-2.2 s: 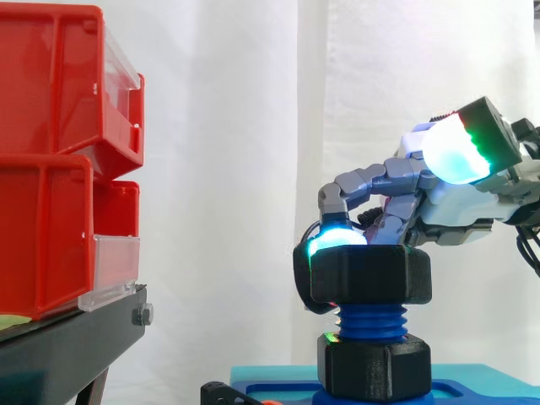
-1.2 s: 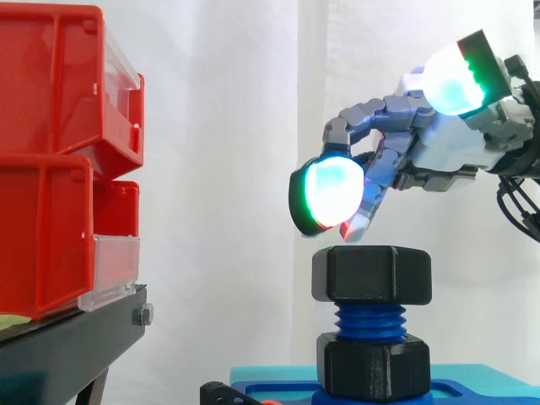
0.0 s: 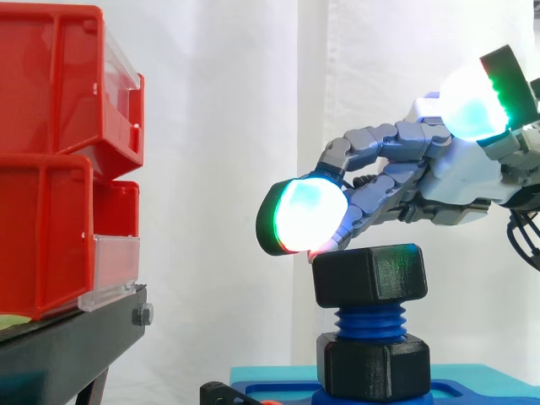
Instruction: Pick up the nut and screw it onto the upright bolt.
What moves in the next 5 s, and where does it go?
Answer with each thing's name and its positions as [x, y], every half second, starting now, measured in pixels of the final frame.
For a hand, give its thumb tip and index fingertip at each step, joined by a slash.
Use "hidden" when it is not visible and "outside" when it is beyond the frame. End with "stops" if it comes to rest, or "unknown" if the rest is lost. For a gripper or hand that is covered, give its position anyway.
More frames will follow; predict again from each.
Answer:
five-fingered robot hand: [456, 79]/[292, 241] [450, 114]/[288, 265] [448, 121]/[282, 268] [451, 124]/[300, 267] [455, 123]/[348, 259] [455, 110]/[395, 241] [427, 22]/[301, 160] [423, 26]/[274, 167] [424, 51]/[265, 195] [425, 77]/[255, 224] [429, 110]/[264, 257]

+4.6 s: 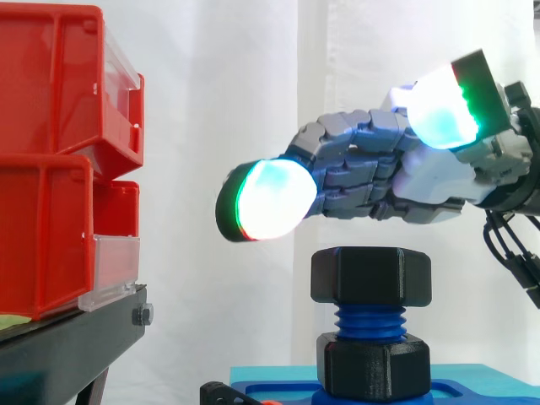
black hex nut: [371, 277] [371, 277] [377, 280] [375, 283] [369, 286] stops
five-fingered robot hand: [425, 82]/[253, 230] [429, 117]/[267, 264] [440, 138]/[290, 273] [444, 139]/[342, 266] [439, 115]/[374, 241] [431, 93]/[330, 226] [432, 104]/[289, 239] [436, 125]/[308, 263] [438, 130]/[348, 269] [434, 92]/[352, 228] [428, 27]/[327, 157]

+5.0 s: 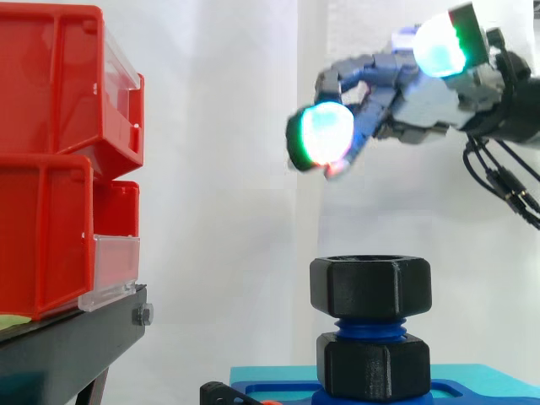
five-fingered robot hand: [428, 27]/[327, 157] [424, 51]/[285, 187] [422, 58]/[265, 203] [414, 79]/[247, 240] [410, 122]/[254, 288] [414, 138]/[279, 299] [418, 152]/[305, 300] [422, 157]/[347, 301] [422, 136]/[350, 276] [417, 95]/[283, 225] [421, 119]/[268, 248]

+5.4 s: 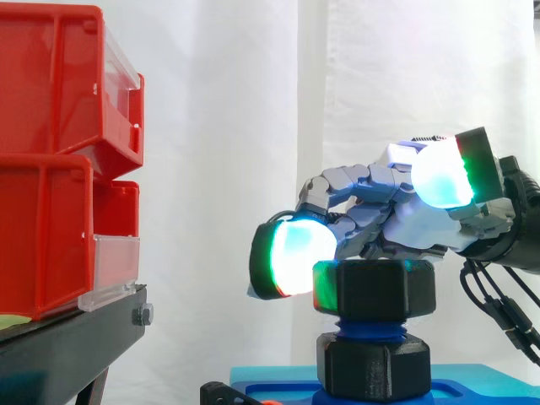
five-fingered robot hand: [429, 152]/[295, 287] [427, 163]/[346, 294] [433, 164]/[371, 300] [429, 139]/[364, 265] [427, 100]/[322, 231] [429, 74]/[233, 186] [449, 120]/[246, 252] [458, 147]/[256, 273] [464, 151]/[268, 278] [470, 155]/[279, 283] [475, 157]/[293, 285]

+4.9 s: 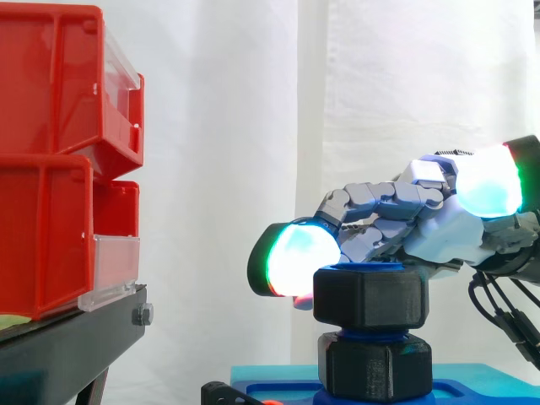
five-fingered robot hand: [475, 159]/[288, 287] [475, 151]/[315, 276] [475, 144]/[341, 265] [472, 131]/[349, 247] [459, 93]/[277, 198] [452, 111]/[249, 218] [448, 159]/[252, 270] [456, 185]/[268, 310] [457, 184]/[280, 308] [457, 185]/[321, 315] [455, 174]/[354, 304]

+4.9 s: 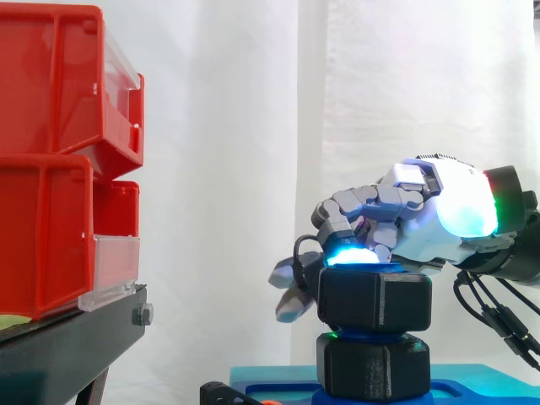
five-fingered robot hand: [457, 181]/[359, 314] [448, 147]/[335, 267] [440, 108]/[270, 217] [447, 139]/[277, 246] [453, 165]/[286, 273] [451, 165]/[308, 283] [448, 151]/[333, 281] [441, 105]/[334, 254] [435, 61]/[319, 220] [434, 60]/[276, 201] [437, 89]/[280, 227]

